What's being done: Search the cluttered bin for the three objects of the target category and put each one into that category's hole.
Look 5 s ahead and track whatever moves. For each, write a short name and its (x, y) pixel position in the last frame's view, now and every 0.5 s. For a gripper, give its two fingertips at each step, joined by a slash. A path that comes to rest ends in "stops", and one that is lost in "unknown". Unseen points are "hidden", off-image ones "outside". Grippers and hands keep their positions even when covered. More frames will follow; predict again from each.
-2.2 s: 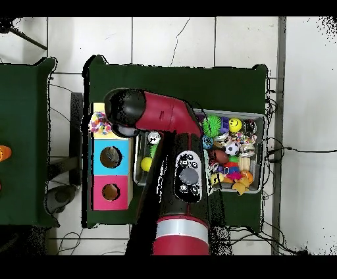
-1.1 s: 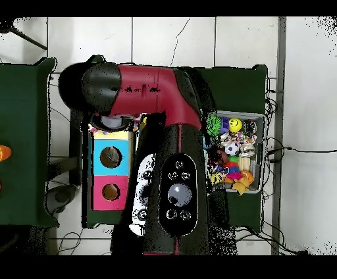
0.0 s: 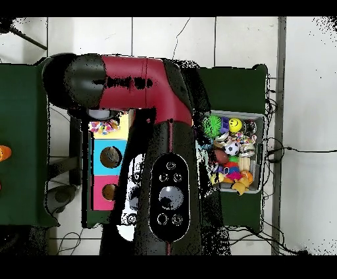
gripper: (120, 99)/(121, 99) (122, 99)/(122, 99) (121, 106)/(121, 107) (115, 109)/(116, 109) (112, 110)/(112, 110) (113, 107)/(113, 107) (116, 108)/(116, 108) (115, 108)/(115, 108) (108, 111)/(108, 111) (105, 113)/(105, 113) (106, 117)/(106, 117)

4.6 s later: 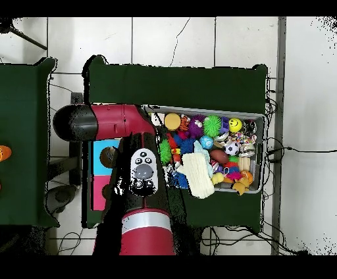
gripper: (105, 113)/(105, 113) (106, 118)/(106, 118) (109, 119)/(110, 119) (112, 119)/(113, 119) (118, 122)/(118, 122) (120, 113)/(120, 113) (118, 111)/(119, 111) stops

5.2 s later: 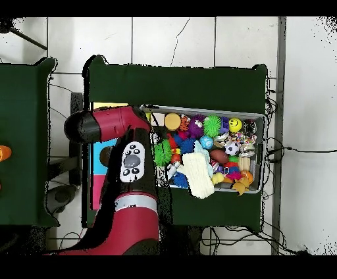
gripper: (117, 112)/(119, 112) (118, 113)/(121, 113) (120, 114)/(123, 114) (118, 121)/(122, 121) (112, 128)/(119, 127) (109, 131)/(121, 130) (120, 125)/(133, 125) (165, 127)/(177, 129) (196, 136)/(207, 136) (205, 143)/(215, 141) (204, 136)/(214, 134)

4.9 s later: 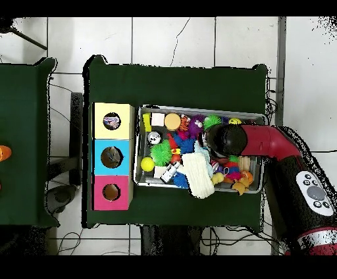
gripper: (204, 138)/(214, 136) (208, 126)/(217, 122) (222, 116)/(232, 111) (241, 113)/(249, 106) (245, 113)/(254, 107) (237, 119)/(245, 112) (231, 125)/(239, 118) (228, 131)/(235, 125) (234, 131)/(242, 125) (249, 136)/(257, 130) (252, 139)/(259, 132)

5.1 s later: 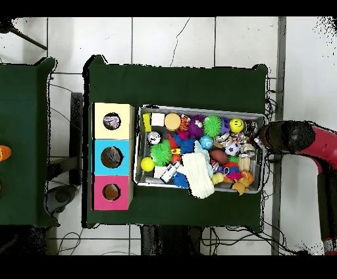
gripper: (250, 140)/(257, 133) (238, 145)/(245, 138) (235, 142)/(242, 135) (236, 137)/(243, 130) (237, 138)/(243, 131) (236, 137)/(243, 131) (240, 135)/(240, 134) (238, 135)/(238, 135) (241, 135)/(241, 135) (256, 132)/(256, 132) (249, 131)/(249, 131)

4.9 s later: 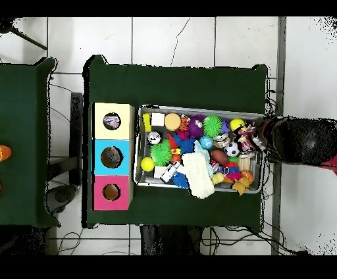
colourful candy packet: (247, 137) (209, 145) (181, 148) (167, 150) (149, 152) (129, 155) (116, 154) (113, 149) hidden hidden hidden
gripper: (257, 129)/(257, 129) (215, 137)/(215, 137) (190, 142)/(190, 142) (174, 148)/(174, 148) (153, 149)/(153, 149) (130, 154)/(130, 154) (122, 156)/(122, 156) (117, 150)/(117, 150) (126, 138)/(126, 138) (130, 126)/(130, 126) (113, 122)/(113, 122)

